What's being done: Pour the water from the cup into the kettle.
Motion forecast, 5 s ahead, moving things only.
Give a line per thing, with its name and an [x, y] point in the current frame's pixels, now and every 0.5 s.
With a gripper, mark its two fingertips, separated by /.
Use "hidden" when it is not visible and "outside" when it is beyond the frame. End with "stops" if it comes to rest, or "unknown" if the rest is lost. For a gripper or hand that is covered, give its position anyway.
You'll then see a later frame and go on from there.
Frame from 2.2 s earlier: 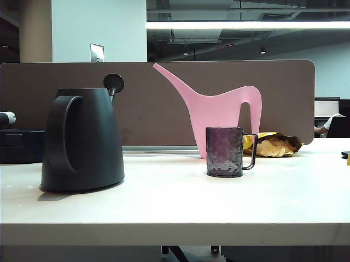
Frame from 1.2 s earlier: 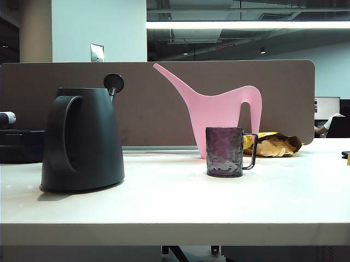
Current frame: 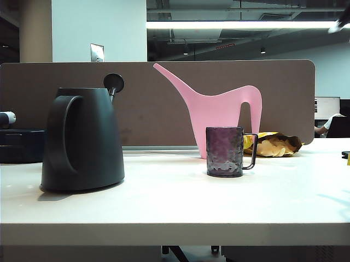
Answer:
textured gray glass cup: [227, 152] [227, 152] [227, 152] [226, 151] [229, 147] [233, 141] [212, 70] [176, 35] [146, 43] [119, 57] [115, 58]
robot's right gripper: [337, 24]/outside [282, 83]/[310, 93] [257, 135]/[283, 142] [245, 146]/[267, 151] [246, 156]/[262, 160] [250, 147]/[252, 147] [230, 79]/[232, 80] [201, 31]/[204, 31] [160, 32]/[162, 31] [137, 42]/[138, 41] [121, 46]/[122, 44]

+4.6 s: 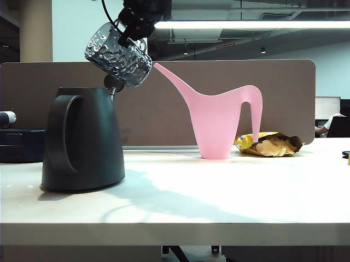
textured gray glass cup: [119, 54] [114, 60] [110, 64] [107, 64] [105, 64] [104, 64] [103, 64] [105, 63] [122, 38] [176, 8] [230, 4]
robot's right gripper: [134, 39]/[135, 37] [119, 47]/[120, 44] [118, 45]/[119, 42] [111, 42]/[111, 39] [107, 43]/[108, 40] [105, 42]/[105, 40] [104, 42]/[104, 39] [105, 42]/[105, 39] [123, 10]/[123, 7] outside outside

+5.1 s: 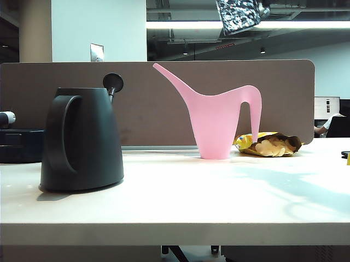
textured gray glass cup: [239, 5] [243, 61] [241, 121] [239, 147] [232, 153] stops
robot's right gripper: [263, 5]/[265, 4] [268, 72]/[270, 72] [264, 125]/[267, 126] [262, 150]/[265, 150] [253, 154]/[274, 157] [257, 151]/[276, 153] [262, 140]/[281, 143] [274, 124]/[290, 126] [311, 64]/[313, 64] [348, 28]/outside outside

